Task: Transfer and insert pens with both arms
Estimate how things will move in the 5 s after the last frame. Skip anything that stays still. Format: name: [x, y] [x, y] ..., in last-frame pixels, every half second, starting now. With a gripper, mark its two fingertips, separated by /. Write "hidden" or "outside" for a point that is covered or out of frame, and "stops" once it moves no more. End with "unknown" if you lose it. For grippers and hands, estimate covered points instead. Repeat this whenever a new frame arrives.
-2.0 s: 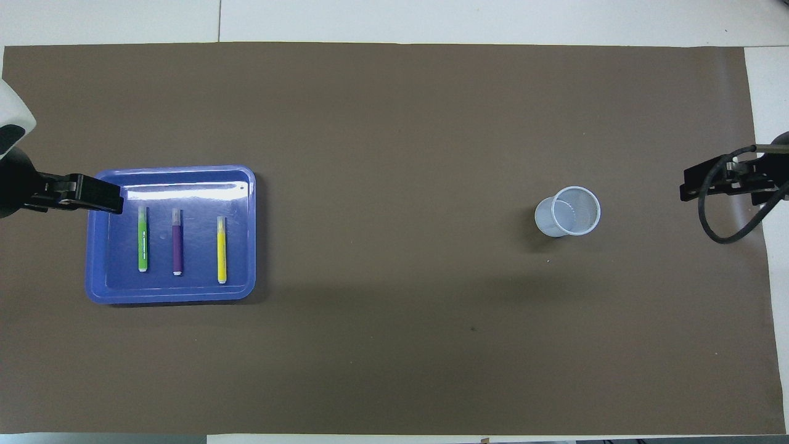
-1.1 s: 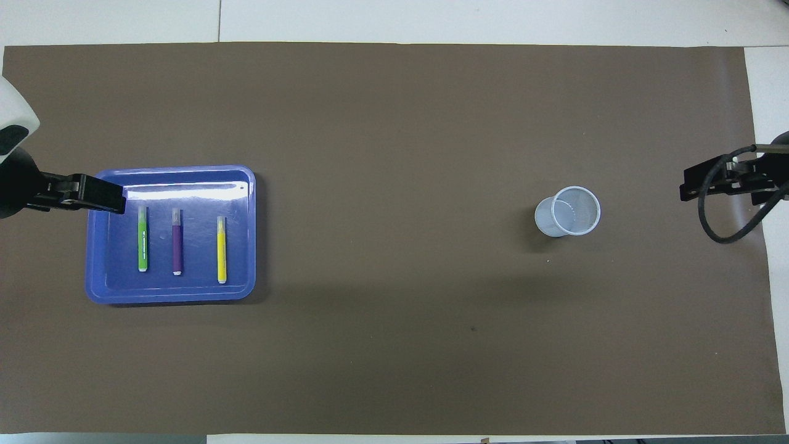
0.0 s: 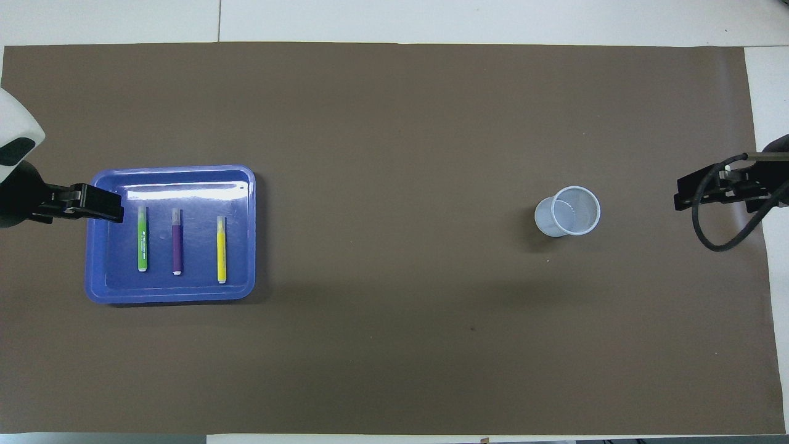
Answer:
green pen: [143, 239] [143, 239] [143, 239] [143, 239] [143, 239] [142, 239] [139, 233] [157, 225] [231, 219] [318, 213] [359, 218]
robot's left gripper: [117, 214]/[50, 215] [120, 232]/[67, 233] [140, 236]/[100, 237] [152, 234]/[119, 235] [154, 235]/[127, 235] [145, 233]/[138, 233] [144, 227]/[136, 227] [150, 217]/[141, 218] [238, 210]/[231, 218] [313, 203]/[311, 214] [351, 211]/[350, 222]
robot's right gripper: [748, 205]/[680, 203] [707, 200]/[647, 197] [631, 203]/[586, 184] [567, 212]/[536, 181] [534, 217]/[506, 190] [524, 221]/[492, 193] [487, 222]/[453, 193] [471, 224]/[440, 191] [444, 234]/[411, 204] [428, 234]/[393, 206] [414, 231]/[378, 204]

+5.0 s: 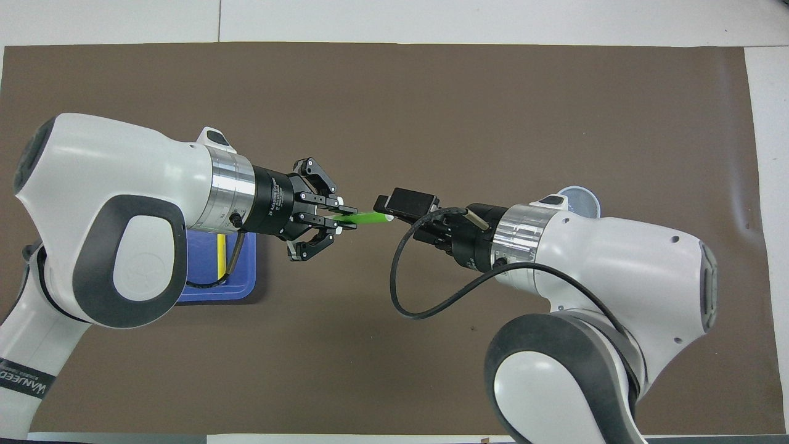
green pen: [359, 218] [359, 218] [359, 216] [360, 215] [361, 214] [361, 213] [361, 213] [365, 214] [395, 220] [494, 210] [598, 201]
robot's left gripper: [350, 211]/[350, 222] [353, 211]/[353, 222] [353, 209]/[353, 220] [353, 206]/[353, 217] [355, 206]/[355, 217] [355, 205]/[356, 216] [355, 205]/[356, 216] [357, 191]/[359, 229] [309, 170]/[309, 230] [261, 170]/[248, 227] [224, 185]/[193, 227]
robot's right gripper: [415, 230]/[380, 204] [406, 229]/[373, 206] [395, 222]/[375, 208] [392, 218]/[374, 205] [390, 211]/[374, 200] [388, 205]/[381, 199] [388, 205]/[381, 199] [388, 205]/[381, 199] [409, 212]/[401, 208] [530, 185]/[521, 185] [624, 180]/[614, 183]

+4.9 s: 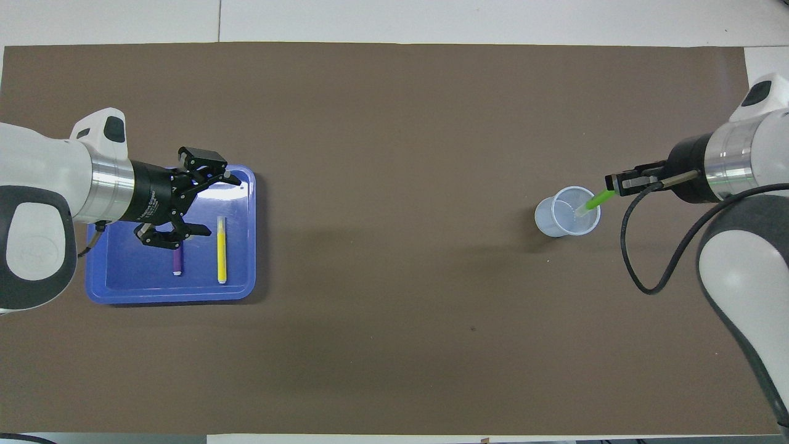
green pen: [600, 200] [587, 205] [574, 216] [563, 211] [563, 211] hidden hidden hidden hidden hidden hidden
purple pen: [176, 242] [176, 242] [176, 242] [176, 242] [176, 242] [176, 242] [176, 242] [175, 240] [166, 232] [224, 216] [318, 213]
robot's left gripper: [233, 181]/[206, 227] [200, 204]/[156, 222] [187, 212]/[142, 212] [195, 223]/[152, 218] [190, 232]/[149, 229] [192, 230]/[157, 229] [180, 230]/[173, 230] [180, 229]/[172, 229] [164, 219]/[156, 219] [209, 197]/[201, 202] [311, 202]/[307, 211]
robot's right gripper: [621, 180]/[611, 182] [604, 185]/[595, 188] [597, 196]/[582, 200] [614, 181]/[566, 193] [538, 191]/[496, 180] [486, 203]/[451, 176] [465, 212]/[429, 185] [461, 211]/[427, 183] [451, 209]/[419, 178] [438, 205]/[409, 171] [408, 209]/[380, 174]

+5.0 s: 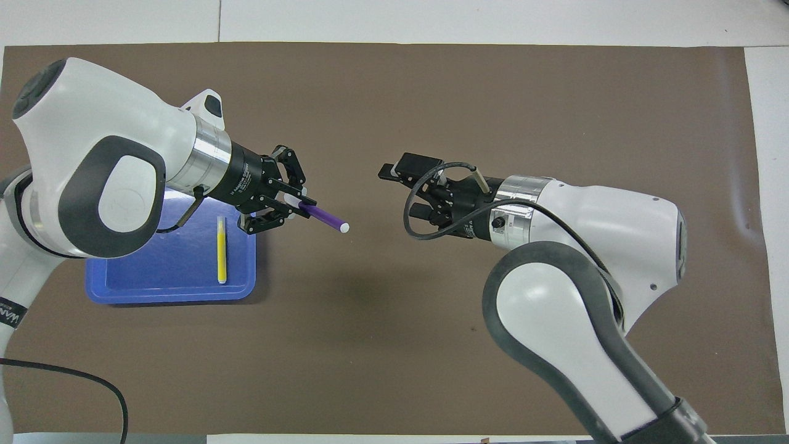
purple pen: [317, 213] [346, 206] [356, 203] [356, 199] [358, 198] [384, 189] [511, 181] [579, 193] [581, 204] [576, 211] [580, 218]
robot's left gripper: [309, 201]/[304, 210] [337, 197]/[334, 207] [350, 193]/[348, 204] [349, 191]/[347, 201] [350, 189]/[348, 200] [350, 178]/[345, 209] [310, 153]/[293, 208] [245, 188]/[207, 218] [228, 228]/[184, 229] [234, 241]/[191, 237] [236, 241]/[196, 236]
robot's right gripper: [410, 208]/[382, 172] [397, 214]/[367, 185] [391, 215]/[359, 195] [387, 211]/[362, 198] [378, 203]/[370, 199] [392, 194]/[384, 190] [537, 178]/[527, 178] [605, 190]/[595, 193] [604, 193]/[595, 196] [598, 202]/[581, 208] [602, 176]/[556, 188]

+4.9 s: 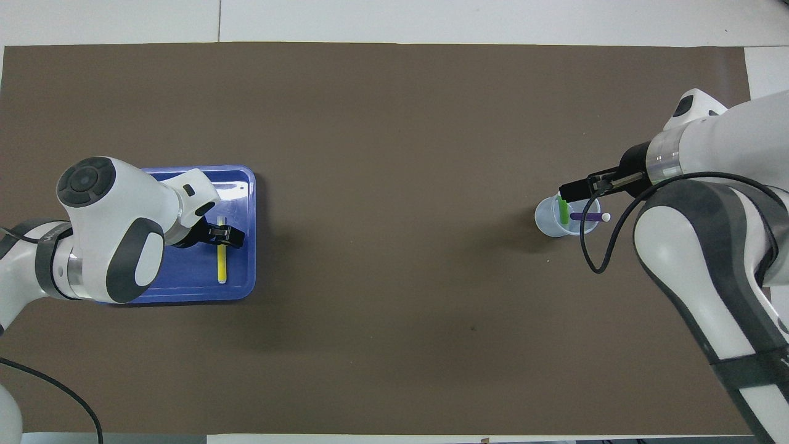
purple pen: [583, 217] [567, 222] hidden hidden hidden hidden hidden hidden hidden hidden hidden
yellow pen: [222, 249] [222, 249] [215, 250] [210, 250] [193, 239] [234, 227] [296, 208] [350, 192] [359, 189] stops
robot's left gripper: [236, 241]/[195, 237] [234, 240]/[200, 235] [221, 237]/[207, 235] [217, 236]/[209, 234] [198, 223]/[190, 223] [221, 204]/[212, 208] [294, 192]/[289, 201] [338, 180]/[335, 191] [348, 180]/[346, 191] stops
robot's right gripper: [607, 178]/[563, 191] [540, 186]/[498, 182] [462, 196]/[420, 175] [447, 195]/[409, 168] [447, 195]/[409, 167] [440, 190]/[403, 162] [405, 193]/[371, 162] [392, 201]/[360, 171] [383, 206]/[355, 183] [391, 198]/[369, 182] [382, 196]/[371, 188]

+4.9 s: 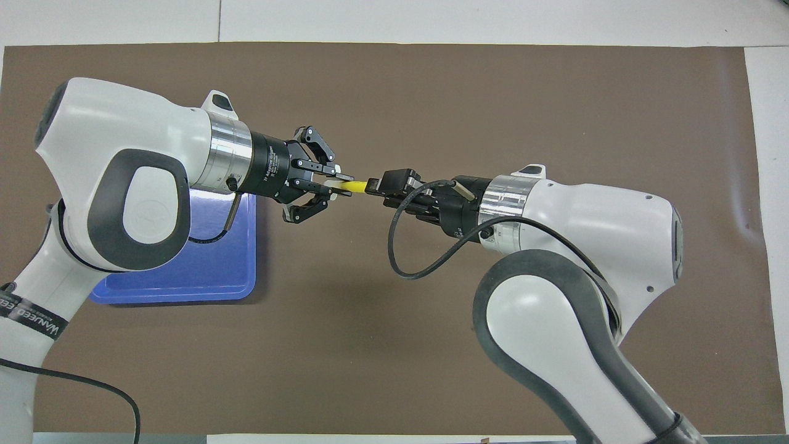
yellow pen: [359, 187] [360, 186] [368, 179] [447, 189] [528, 200] [601, 210] [587, 213] [583, 206] stops
robot's left gripper: [347, 179]/[346, 189] [347, 178]/[346, 189] [348, 169]/[344, 195] [324, 143]/[313, 200] [252, 173]/[216, 211] [205, 181]/[153, 205] [162, 198]/[98, 209] [122, 212]/[49, 210] [135, 209]/[65, 205] [137, 210]/[68, 207] [147, 209]/[78, 205]
robot's right gripper: [385, 198]/[368, 186] [380, 194]/[374, 189] [388, 187]/[382, 182] [512, 186]/[503, 184] [625, 196]/[615, 199] [618, 204]/[609, 207] [624, 203]/[595, 212] [690, 194]/[634, 210] [758, 185]/[693, 200] [776, 194]/[709, 205] [785, 197]/[718, 206]

